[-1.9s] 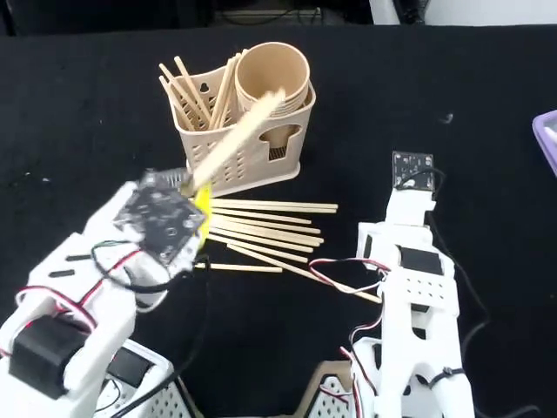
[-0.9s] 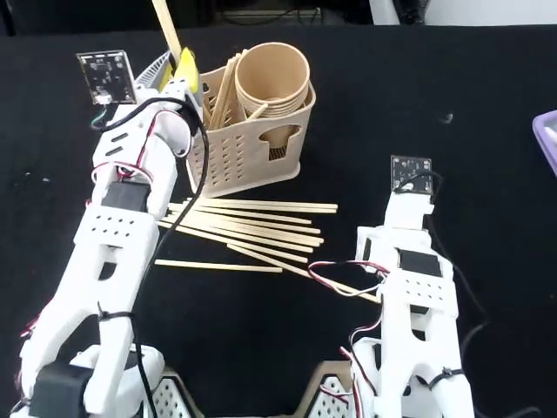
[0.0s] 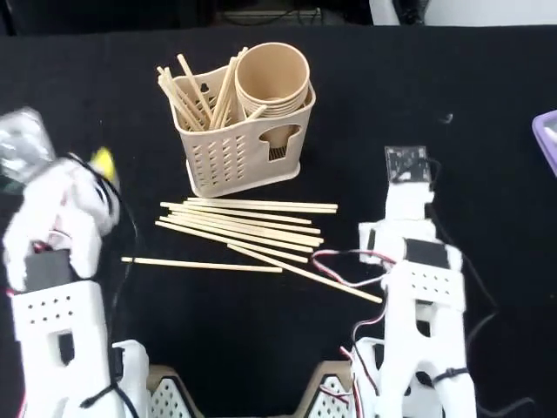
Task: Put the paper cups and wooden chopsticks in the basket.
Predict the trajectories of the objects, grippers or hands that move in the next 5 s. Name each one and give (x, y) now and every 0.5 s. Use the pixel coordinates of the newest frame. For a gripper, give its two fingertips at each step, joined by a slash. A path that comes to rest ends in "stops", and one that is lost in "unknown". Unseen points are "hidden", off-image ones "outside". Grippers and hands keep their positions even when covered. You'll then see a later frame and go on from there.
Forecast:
wooden chopstick: (202, 265) (202, 265) (203, 263) (211, 254) (216, 247) (204, 221) (178, 159) (183, 87) (195, 40) (199, 29) (199, 48)
wooden chopstick: (305, 273) (305, 273) (301, 274) (290, 278) (313, 282) (311, 262) (269, 192) (252, 219) (252, 258) stops
wooden chopstick: (231, 241) (231, 241) (227, 242) (223, 247) (236, 236) (250, 229) (259, 230) stops
left gripper: (73, 159)/(104, 150) (94, 234)/(125, 230) stops
right gripper: (383, 233)/(407, 233) (284, 252)/(309, 235) (242, 268)/(263, 244) (247, 268)/(263, 247) (257, 262)/(268, 249) (262, 245)/(269, 237) (249, 198)/(257, 192) (228, 135)/(238, 130) (204, 54)/(216, 52) (191, 16)/(205, 15) (196, 55)/(207, 52)

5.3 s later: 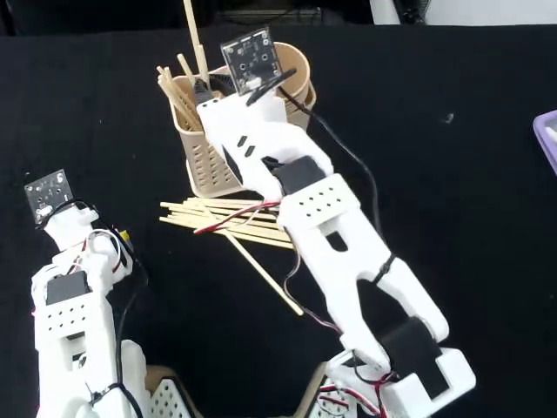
wooden chopstick: (199, 59) (202, 63) hidden (235, 138) stops
wooden chopstick: (252, 258) (252, 258) (252, 258) (252, 258) (247, 260) (240, 264) stops
wooden chopstick: (263, 203) (263, 203) (263, 203) (263, 203) (263, 203) (263, 203) (263, 203) (263, 203) (263, 203) (263, 215) (261, 230)
wooden chopstick: (259, 207) (259, 207) (259, 207) (259, 207) (259, 207) (259, 207) (259, 207) (259, 207) (259, 207) (259, 217) (256, 229)
wooden chopstick: (236, 213) (236, 213) (236, 213) (236, 213) (237, 215) (238, 222) (238, 225) (238, 223) (236, 217) (238, 219) (235, 226)
wooden chopstick: (245, 219) (245, 219) (245, 219) (245, 219) (244, 221) (238, 227) (237, 234) (259, 243) stops
wooden chopstick: (248, 226) (248, 226) (248, 226) (248, 226) (248, 227) (248, 232) (253, 242) (265, 252) (265, 253) (265, 256) (265, 263)
wooden chopstick: (244, 230) (244, 230) (244, 230) (244, 230) (243, 231) (243, 239) (244, 246) stops
wooden chopstick: (236, 234) (236, 234) (236, 234) (236, 234) (235, 235) (236, 242) (237, 250) stops
wooden chopstick: (261, 232) (261, 232) (261, 232) (261, 232) (261, 232) (264, 240) (268, 251) stops
right gripper: (198, 79)/(209, 75) (203, 87)/(218, 79) (214, 108)/(241, 94) (241, 238)/(264, 220) (231, 247)/(252, 226) (236, 243)/(250, 225) (249, 240)/(259, 228) (265, 244)/(278, 228) (258, 230)/(275, 208) (258, 227)/(269, 212) (260, 236)/(267, 227)

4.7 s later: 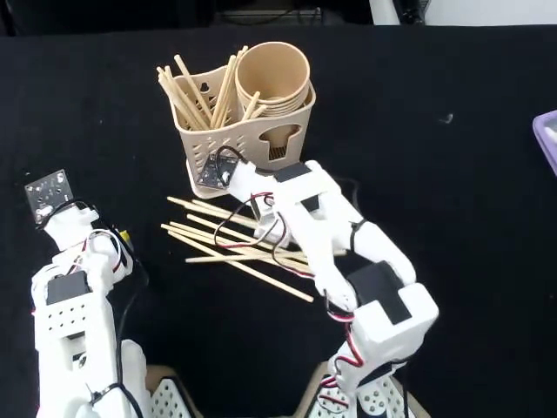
wooden chopstick: (264, 224) (259, 234) (221, 209) (175, 108) (181, 64) (200, 91) (219, 117) (223, 122) stops
wooden chopstick: (259, 224) (254, 233) (217, 209) (171, 108) (178, 64) (195, 85) (211, 107) (214, 111) stops
wooden chopstick: (240, 221) (232, 230) (190, 197) (152, 90) (171, 55) (182, 91) (193, 126) (195, 133) stops
wooden chopstick: (259, 243) (259, 243) (259, 243) (259, 243) (259, 243) (259, 243) (259, 243) (259, 243) (260, 237) (265, 231) (260, 244)
wooden chopstick: (265, 257) (265, 267) (265, 273) (265, 272) (265, 272) (265, 272) (265, 272) (265, 272) (273, 256) (259, 250) (257, 253)
left gripper: (94, 236)/(124, 232) (94, 236)/(124, 232) (94, 236)/(124, 232) (94, 236)/(124, 232) (94, 236)/(124, 232) (94, 236)/(124, 232) (94, 236)/(124, 232) (81, 239)/(112, 232) stops
right gripper: (259, 228)/(267, 219) (260, 241)/(267, 232) (230, 222)/(238, 214) (182, 129)/(193, 120) (169, 67)/(183, 55) (194, 126)/(212, 111) (219, 184)/(241, 166) (244, 257)/(266, 235) (262, 257)/(278, 235) (278, 239)/(285, 230) (263, 255)/(279, 237)

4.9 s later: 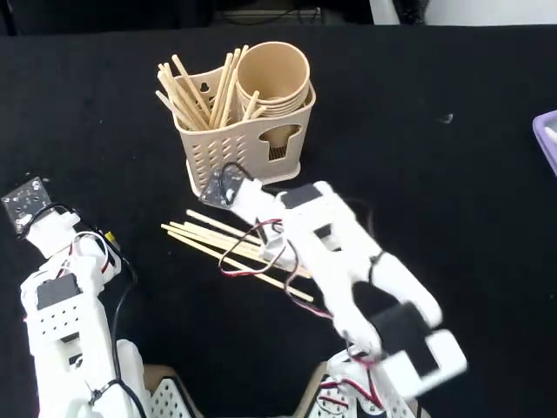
wooden chopstick: (259, 242) (265, 253) (257, 241) (239, 222) (203, 168) (173, 103) (186, 112) (233, 162) (241, 163) stops
wooden chopstick: (258, 253) (256, 253) (243, 238) (221, 219) (186, 169) (155, 100) (157, 64) (191, 48) (186, 60) (206, 104) (211, 115)
wooden chopstick: (244, 247) (241, 249) (226, 234) (202, 214) (166, 163) (139, 94) (149, 59) (187, 44) (179, 52) (183, 83) (184, 90)
wooden chopstick: (268, 259) (272, 271) stops
right gripper: (265, 253)/(282, 234) (255, 260)/(266, 246) (255, 249)/(264, 238) (245, 234)/(253, 226) (211, 191)/(221, 183) (174, 124)/(186, 115) (164, 78)/(179, 67) (180, 45)/(195, 36) (186, 64)/(211, 52) (187, 78)/(219, 62) (202, 109)/(235, 95)

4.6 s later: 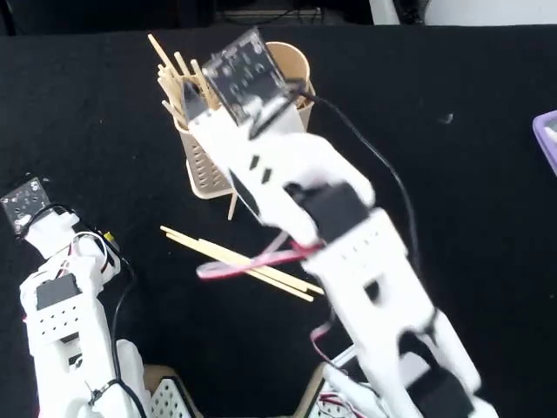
wooden chopstick: (244, 162) (244, 162) (244, 162) (239, 162) (225, 164) (220, 164) (209, 169) (189, 180) (168, 191) (151, 199) (151, 199)
right gripper: (186, 80)/(220, 64) (206, 117)/(238, 103) (226, 153)/(256, 142) (228, 165)/(253, 157) (220, 162)/(230, 158) (213, 168)/(227, 161) (211, 179)/(233, 168) (234, 217)/(255, 202) (257, 255)/(276, 236) (275, 284)/(293, 264) (278, 278)/(290, 265)

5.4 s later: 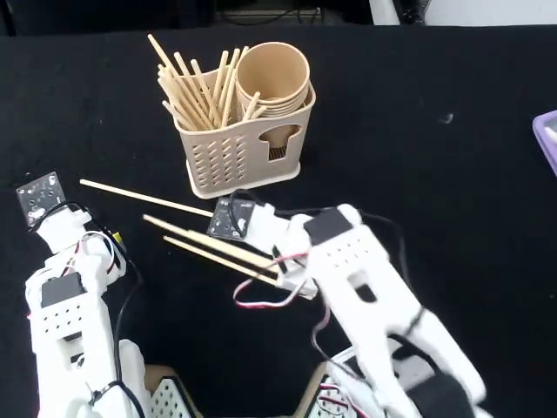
wooden chopstick: (238, 267) (238, 267) (238, 267) (238, 267) (238, 267) (238, 267) (238, 267) (238, 267) (232, 280) (227, 289) (227, 289)
wooden chopstick: (151, 199) (151, 199) (151, 199) (151, 199) (151, 199) (151, 199) (151, 199) (151, 199) (139, 227) hidden hidden
wooden chopstick: (184, 90) (184, 90) (184, 90) (184, 90) (185, 94) (192, 124) (193, 131) stops
wooden chopstick: (223, 248) (193, 132) (172, 40) (188, 45) (185, 61) (195, 94) (198, 100) stops
wooden chopstick: (265, 263) (218, 152) (183, 63) (196, 64) (192, 81) (197, 106) (200, 110) stops
left gripper: (87, 238)/(117, 233) (87, 238)/(117, 233) (87, 238)/(117, 233) (87, 238)/(117, 233) (87, 238)/(117, 233) (88, 238)/(118, 233) (86, 201)/(120, 197) (85, 196)/(114, 196) (97, 200)/(114, 203) (103, 204)/(113, 207) (98, 217)/(107, 218)
right gripper: (279, 274)/(287, 266) (216, 155)/(230, 143) (169, 61)/(187, 49) (189, 74)/(203, 66) (196, 85)/(216, 75) (229, 137)/(259, 124) (297, 212)/(324, 201) (315, 239)/(341, 227) (317, 244)/(343, 233) stops

